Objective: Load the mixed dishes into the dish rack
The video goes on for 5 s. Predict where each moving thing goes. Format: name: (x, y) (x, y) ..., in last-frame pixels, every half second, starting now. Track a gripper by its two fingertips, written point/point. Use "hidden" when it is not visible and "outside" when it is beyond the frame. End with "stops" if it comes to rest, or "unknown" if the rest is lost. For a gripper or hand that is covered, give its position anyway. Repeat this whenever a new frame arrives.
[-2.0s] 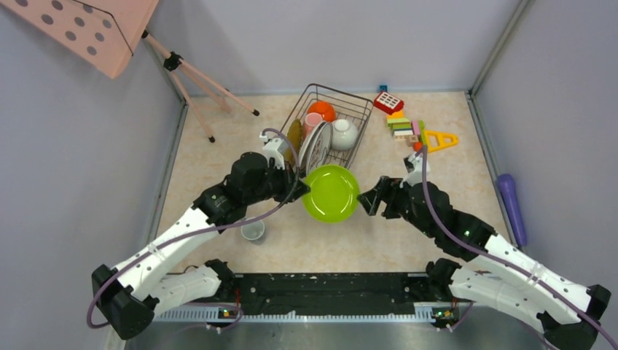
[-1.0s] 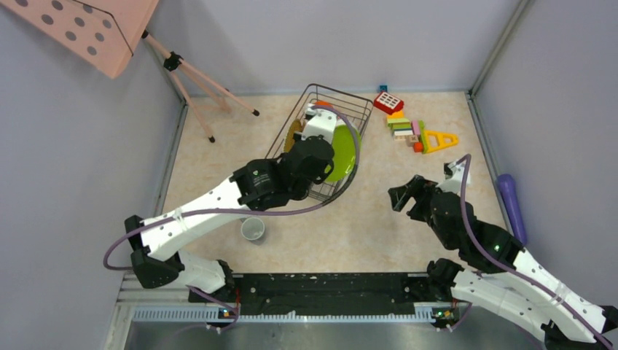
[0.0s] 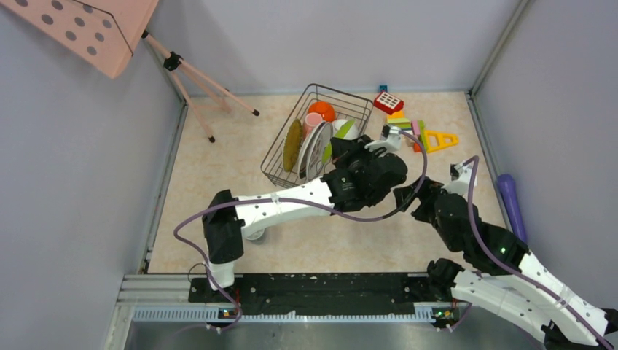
lime green plate: (338, 139) (335, 145) (329, 152) (327, 158) stops
grey-blue mug: (253, 230) hidden (253, 230) (253, 230) (253, 230) (253, 230) (253, 230) hidden hidden (288, 221) (320, 215)
robot's left gripper: (333, 139)/(333, 139) (332, 143)/(332, 143) (325, 148)/(325, 148) (316, 154)/(322, 157) (316, 153)/(328, 160) (290, 170)/(310, 176) (250, 215)/(270, 210) (254, 234)/(271, 230) (266, 231)/(266, 231) (292, 219)/(292, 219) (318, 219)/(318, 219)
robot's right gripper: (396, 189)/(419, 196) (398, 189)/(421, 196) (397, 190)/(421, 196) (395, 189)/(422, 197) (395, 190)/(422, 197) (392, 189)/(418, 195) (385, 190)/(411, 195) (382, 192)/(407, 196) (375, 197)/(399, 200) (337, 223)/(352, 217) (338, 213)/(342, 218)

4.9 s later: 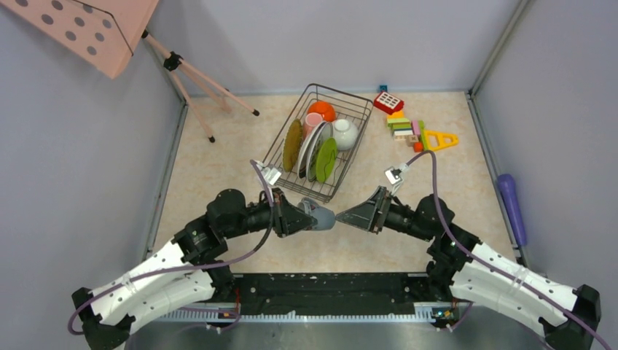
grey-blue mug: (319, 217) (326, 208) (332, 207) (335, 205) (337, 196) (336, 183) (331, 171) (326, 175) (326, 179) stops
robot's left gripper: (316, 219)/(316, 219) (323, 215)/(323, 215) (328, 213)/(328, 213) (332, 211)/(332, 211) (323, 199)/(333, 209) (274, 184)/(297, 185) (257, 185)/(280, 181) (256, 188)/(279, 184) (257, 188)/(280, 184) (261, 189)/(283, 186) (256, 183)/(277, 177)
robot's right gripper: (336, 215)/(342, 217) (337, 208)/(338, 224) (337, 203)/(333, 219) (339, 204)/(335, 215) (345, 194)/(348, 204) (344, 174)/(356, 184) (328, 167)/(343, 176) (323, 174)/(338, 182) (322, 177)/(337, 184) stops

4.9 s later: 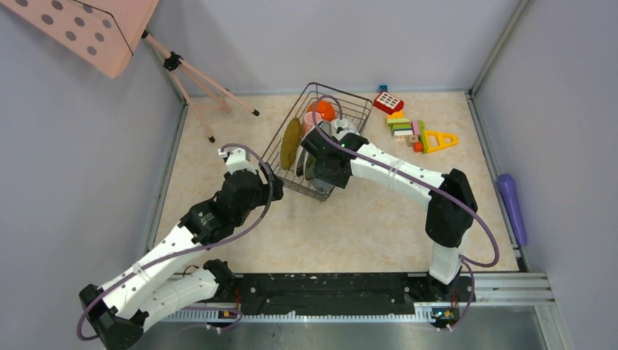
robot's left gripper: (259, 186)/(281, 181) (258, 170)/(277, 163) (272, 170)/(283, 166) (278, 170)/(286, 168) (281, 174)/(289, 172) (281, 174)/(289, 172) (281, 175)/(289, 173) (277, 179)/(287, 177) stops
robot's right gripper: (319, 177)/(335, 183) (314, 175)/(330, 183) (311, 173)/(325, 182) (313, 173)/(326, 181) (315, 170)/(328, 177) (311, 175)/(325, 181) (305, 167)/(327, 178) (319, 164)/(343, 160) (311, 169)/(330, 156) (310, 174)/(327, 160) (308, 180)/(321, 168)

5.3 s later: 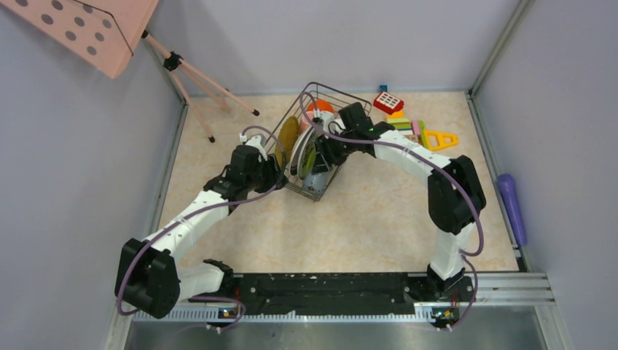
lime green plate: (311, 157) (311, 157) (311, 157) (312, 157) (316, 157) (320, 158) (317, 159) (319, 159) (324, 159) stops
robot's left gripper: (276, 182)/(287, 180) (276, 182)/(287, 180) (276, 182)/(287, 180) (276, 181)/(287, 179) (277, 181)/(288, 179) (277, 181)/(288, 179) (277, 182)/(288, 180) (250, 177)/(271, 172) (214, 202)/(236, 190) (205, 192)/(227, 184) (205, 172)/(228, 165)
robot's right gripper: (312, 172)/(319, 166) (312, 171)/(320, 165) (311, 172)/(320, 164) (312, 173)/(321, 165) (313, 176)/(322, 168) (313, 181)/(323, 173) (312, 184)/(332, 169) (340, 172)/(368, 164) (408, 179)/(439, 184) (417, 180)/(446, 184) (419, 168)/(447, 173)

